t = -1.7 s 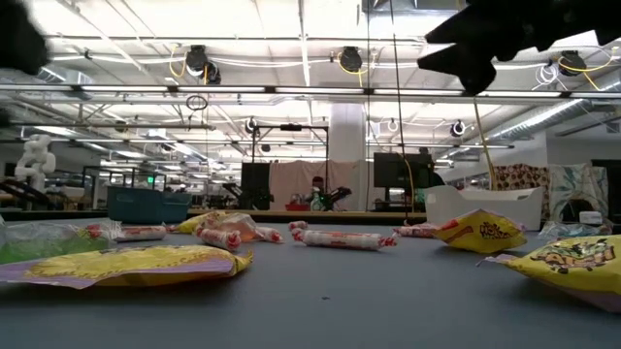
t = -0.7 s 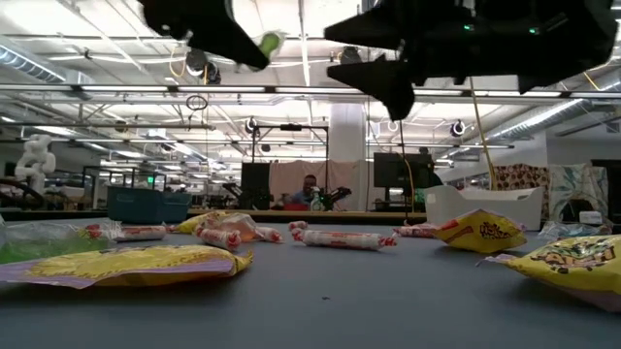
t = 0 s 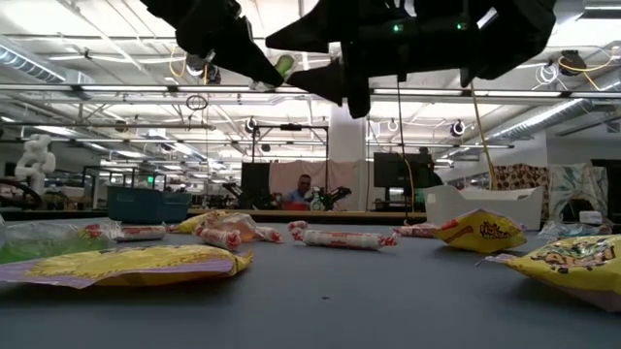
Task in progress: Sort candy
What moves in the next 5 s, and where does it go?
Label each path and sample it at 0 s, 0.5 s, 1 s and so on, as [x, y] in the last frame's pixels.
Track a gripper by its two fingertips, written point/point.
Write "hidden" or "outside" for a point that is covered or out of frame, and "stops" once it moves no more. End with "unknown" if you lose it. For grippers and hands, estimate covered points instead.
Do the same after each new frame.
green wrapped ring candy: [279, 70] [279, 75] [276, 87] [313, 93] [340, 95] [362, 97] [384, 99] [380, 89] [384, 95] [411, 115] [456, 155]
robot's left gripper: [282, 81]/[282, 82] [281, 82]/[281, 82] [279, 81]/[280, 82] [261, 92]/[261, 98] [277, 95]/[279, 96] [278, 94]/[279, 95] [274, 104]/[274, 104] [273, 106]/[273, 104] [270, 111]/[270, 109] stops
robot's right gripper: [271, 44]/[286, 78] [277, 58]/[282, 71] [279, 69]/[280, 71] [308, 79]/[309, 81] [376, 78]/[376, 78] [379, 82]/[378, 81] [378, 82]/[379, 83] [375, 72]/[376, 75] [373, 66]/[374, 69] [406, 107]/[408, 107] [448, 142]/[450, 142]

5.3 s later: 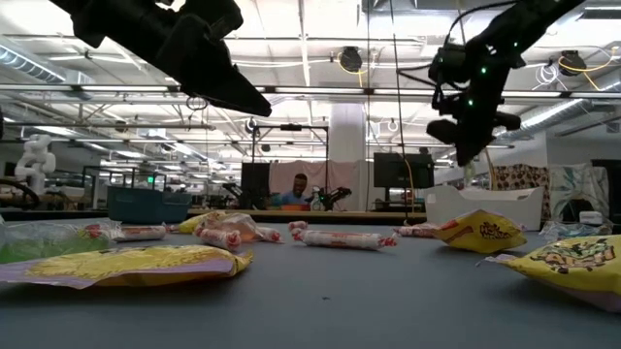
orange wrapped ring candy: [238, 228] [238, 228] [238, 228] [238, 228] [238, 228] [258, 204] [278, 181] [292, 167] [297, 166] [340, 127] [392, 78]
Smarties candy roll: [218, 238] [218, 238] [218, 238] [218, 238] [223, 238] [229, 237] [235, 237] stops
robot's left gripper: [270, 112]/[268, 107] [267, 117]/[265, 110] [238, 141]/[230, 133] [233, 187]/[221, 186] [232, 230]/[218, 232] [230, 241]/[223, 242] [265, 194]/[263, 193] [286, 170]/[284, 170] [289, 170]/[287, 170] [297, 165]/[293, 163] [304, 107]/[296, 103]
robot's right gripper: [460, 166]/[462, 166] [460, 185]/[468, 183] [437, 123]/[450, 127] [418, 64]/[423, 76] [361, 80]/[364, 94] [326, 100]/[333, 117] [312, 137]/[327, 156] [292, 136]/[308, 159] [294, 153]/[300, 160] [309, 145]/[311, 148] [381, 75]/[381, 78]

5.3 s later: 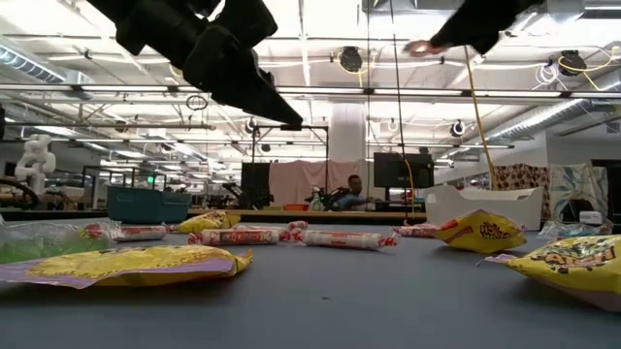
orange wrapped ring candy: [424, 48] [447, 56] [438, 36] [436, 47] [436, 46] [436, 45] [437, 46] [453, 96] [463, 155] hidden hidden
robot's left gripper: [301, 122]/[294, 118] [302, 119]/[296, 115] [302, 120]/[296, 115] [301, 120]/[296, 115] [301, 120]/[297, 116] [300, 121]/[297, 115] [295, 124]/[290, 115] [288, 132]/[284, 124] [245, 171]/[243, 164] [214, 179]/[206, 169] [177, 179]/[154, 159]
robot's right gripper: [431, 43]/[430, 46] [454, 51]/[453, 54] [445, 32]/[445, 36] [444, 44]/[443, 42] [444, 45]/[443, 42] [443, 42]/[443, 43] [443, 41]/[444, 46] [452, 93]/[455, 94] [464, 153]/[467, 153] [468, 198]/[473, 197] [458, 164]/[474, 164]

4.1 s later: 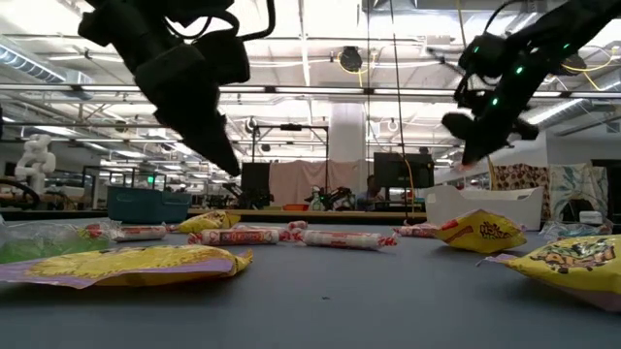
green wrapped ring candy: [49, 243] [49, 243] [49, 243] [49, 243] [49, 243] [78, 239] [162, 191] [258, 132] [300, 109] [302, 110] [304, 100]
robot's left gripper: [236, 175]/[233, 168] [211, 180]/[202, 170] [166, 176]/[140, 150] [98, 150]/[51, 91] [55, 248]/outside [58, 249]/[35, 247] [176, 167]/[175, 166] [280, 105]/[280, 105] [288, 111]/[288, 111] [296, 107]/[295, 108] [266, 111]/[263, 114]
robot's right gripper: [464, 165]/[467, 165] [466, 199]/[474, 197] [450, 149]/[465, 153] [434, 67]/[438, 85] [412, 62]/[414, 79] [389, 73]/[390, 90] [360, 74]/[363, 100] [315, 67]/[322, 105] [301, 83]/[307, 110] [303, 102]/[304, 107] [303, 101]/[305, 106]

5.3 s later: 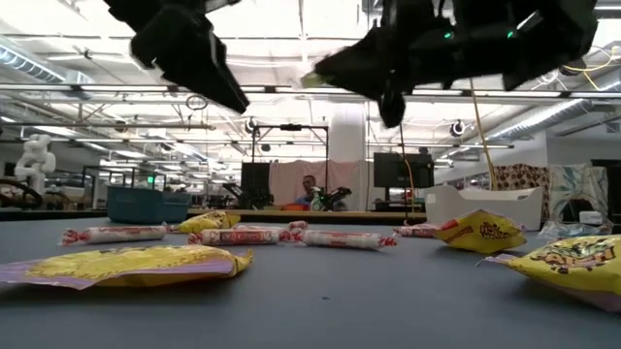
green wrapped ring candy: [314, 79] [361, 54] [379, 43] [379, 41] [378, 40] [377, 40] [377, 40] [377, 40] [377, 40] [385, 83] [428, 129]
robot's left gripper: [250, 102]/[247, 107] [258, 64]/[256, 49] [271, 42]/[269, 16] [275, 38]/[279, 17] [280, 42]/[282, 23] [278, 47]/[279, 29] [276, 45]/[274, 21] [269, 35]/[260, 2] [267, 39]/[257, 8] [265, 48]/[257, 23] [271, 61]/[269, 43]
robot's right gripper: [318, 68]/[319, 72] [366, 31]/[366, 35] [383, 43]/[383, 46] [379, 33]/[378, 36] [379, 35]/[378, 34] [379, 36]/[378, 33] [379, 33]/[378, 34] [379, 32]/[379, 36] [378, 31]/[379, 37] [386, 78]/[387, 81] [427, 140]/[429, 140]

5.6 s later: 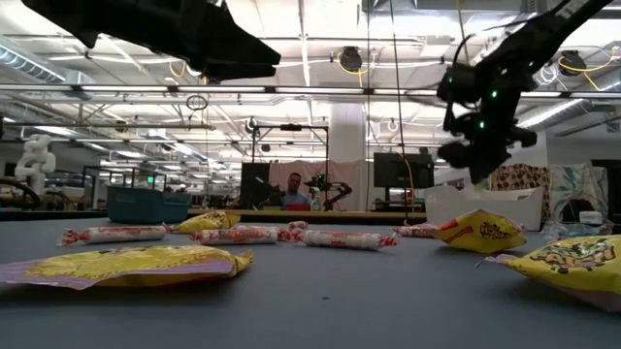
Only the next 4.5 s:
teal wrapped candy: [572, 233] [572, 233] [572, 233] [572, 233] [572, 233] [572, 233] [561, 225] [505, 180] [418, 86] [369, 60]
robot's left gripper: [275, 70]/[279, 58] [275, 72]/[278, 60] [275, 72]/[278, 60] [274, 75]/[277, 60] [273, 67]/[270, 46] [269, 58]/[263, 33] [266, 65]/[260, 39] [267, 64]/[261, 44] [274, 63]/[274, 49] [277, 63]/[280, 51]
robot's right gripper: [473, 184]/[477, 183] [465, 200]/[479, 197] [466, 165]/[484, 167] [511, 156]/[527, 163] [564, 180]/[574, 182] [569, 238]/[575, 233] [569, 247]/[575, 246] [503, 198]/[505, 200] [389, 68]/[389, 71] [359, 43]/[359, 46]

